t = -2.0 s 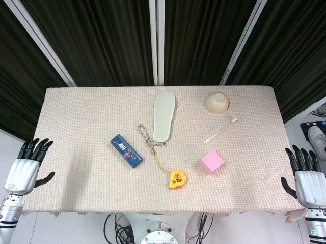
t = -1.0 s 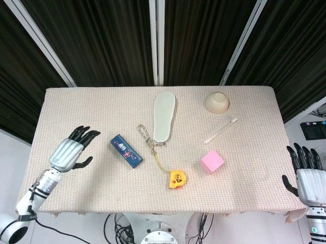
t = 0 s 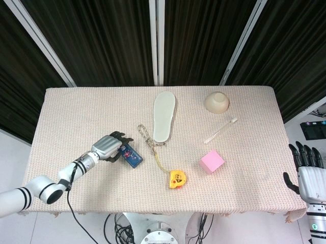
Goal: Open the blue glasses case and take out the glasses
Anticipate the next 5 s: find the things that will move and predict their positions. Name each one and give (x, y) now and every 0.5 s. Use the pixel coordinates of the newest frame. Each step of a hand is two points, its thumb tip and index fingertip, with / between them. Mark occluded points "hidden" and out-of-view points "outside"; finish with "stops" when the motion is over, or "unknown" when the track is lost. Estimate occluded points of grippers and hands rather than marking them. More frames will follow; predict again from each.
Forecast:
blue glasses case: (126, 151) (119, 157) (119, 157) (119, 157) (119, 157) (119, 157) (121, 156) (122, 155) (122, 154) stops
left robot hand: (121, 153)/(133, 140) (106, 160)/(120, 140) (104, 164)/(120, 139) (110, 168)/(121, 143) (109, 166)/(120, 143) (109, 166)/(119, 143) (107, 167)/(120, 144) (107, 165)/(119, 144) (110, 162)/(117, 143) (113, 156)/(117, 141) (111, 152)/(115, 141)

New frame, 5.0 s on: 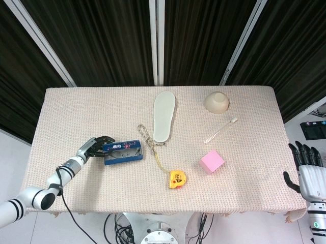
blue glasses case: (123, 152) (121, 150) (120, 148) (119, 144) (119, 144) (119, 144) (119, 144) (116, 141) (105, 140) (97, 142) (96, 148)
thin-framed glasses: (123, 154) (122, 153) (121, 150) (121, 150) (121, 150) (121, 150) (121, 150) hidden hidden (103, 138) (99, 140)
left robot hand: (111, 152)/(115, 141) (110, 149)/(113, 139) (104, 140)/(107, 128) (108, 141)/(112, 126) (117, 167)/(128, 152) (125, 167)/(138, 153) (128, 164)/(141, 150) (127, 157)/(139, 143) (119, 144)/(128, 128) (105, 136)/(112, 118) (98, 138)/(103, 118)

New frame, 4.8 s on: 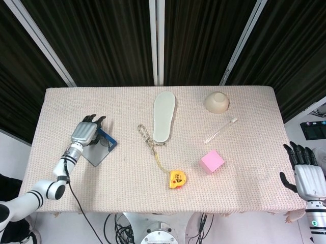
blue glasses case: (96, 145) (95, 152) (95, 156) (96, 157) (96, 157) (96, 157) (96, 157) (96, 157) (97, 155) (103, 149) (106, 147)
thin-framed glasses: (100, 138) (97, 144) (96, 148) (96, 149) (96, 149) (96, 149) (96, 149) (96, 148) (97, 146) (103, 142) (106, 145)
left robot hand: (100, 136)/(105, 117) (94, 141)/(100, 121) (93, 142)/(98, 123) (95, 142)/(101, 127) (96, 148)/(100, 135) (96, 148)/(98, 138) (96, 147)/(98, 139) (96, 146)/(97, 139) (97, 144)/(98, 138) (102, 140)/(104, 132) (106, 137)/(108, 130)

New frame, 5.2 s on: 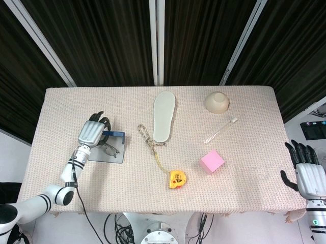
thin-framed glasses: (106, 149) (108, 147) (107, 149) (105, 154) (104, 155) (104, 155) (104, 155) (104, 155) (104, 155) (104, 155) (106, 163)
left robot hand: (107, 137)/(109, 130) (109, 135)/(111, 129) (109, 135)/(112, 127) (109, 136)/(113, 125) (108, 138)/(113, 117) (104, 145)/(110, 127) (101, 156)/(107, 140) (101, 160)/(106, 148) (102, 159)/(105, 151) (103, 157)/(104, 153) (105, 165)/(106, 161)

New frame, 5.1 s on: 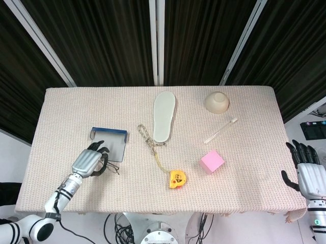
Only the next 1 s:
thin-framed glasses: (106, 165) (106, 179) (111, 177)
left robot hand: (105, 167)/(106, 163) (104, 180)/(105, 176) (108, 176)/(118, 156)

